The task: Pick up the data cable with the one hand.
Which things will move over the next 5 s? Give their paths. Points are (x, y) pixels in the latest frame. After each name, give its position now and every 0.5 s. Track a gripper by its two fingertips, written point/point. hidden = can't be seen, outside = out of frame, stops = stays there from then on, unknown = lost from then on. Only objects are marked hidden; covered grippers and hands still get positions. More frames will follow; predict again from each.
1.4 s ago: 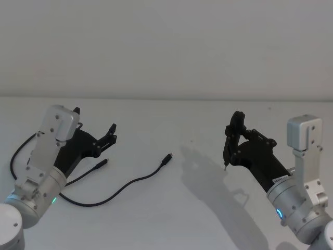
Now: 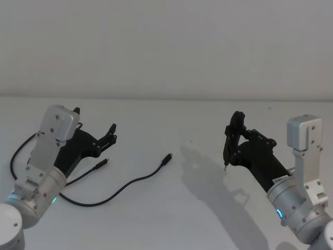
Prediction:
black electric screwdriver: (233, 136) (233, 136) (232, 136) (228, 130) (216, 113) (206, 108) (197, 103) (190, 101) (188, 102) (188, 104) (187, 107)
robot's left gripper: (78, 107)/(113, 124) (78, 107)/(113, 124) (78, 107)/(113, 124) (87, 106)/(120, 124) (110, 111)/(138, 133) (122, 136)/(145, 161) (126, 152)/(146, 178) (127, 157)/(146, 183) (126, 161)/(145, 187) (130, 167)/(143, 184) (133, 173)/(137, 178)
robot's right gripper: (228, 126)/(238, 123) (228, 126)/(238, 123) (228, 126)/(238, 123) (224, 121)/(234, 118) (210, 101)/(219, 97) (197, 93)/(206, 90) (190, 91)/(198, 88) (186, 91)/(194, 87) (184, 92)/(192, 88) (185, 94)/(193, 90) (183, 97)/(190, 93)

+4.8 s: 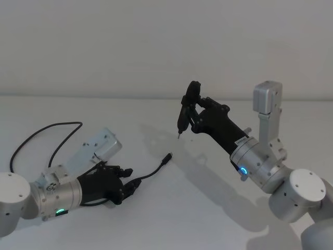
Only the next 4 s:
black electric screwdriver: (188, 106) (185, 110) (183, 114) (179, 115) (175, 116) (173, 119) stops
robot's right gripper: (184, 96)/(192, 93) (180, 99)/(188, 95) (179, 106)/(186, 103) (175, 106)/(183, 102) (171, 107)/(178, 103) (167, 111)/(174, 107) stops

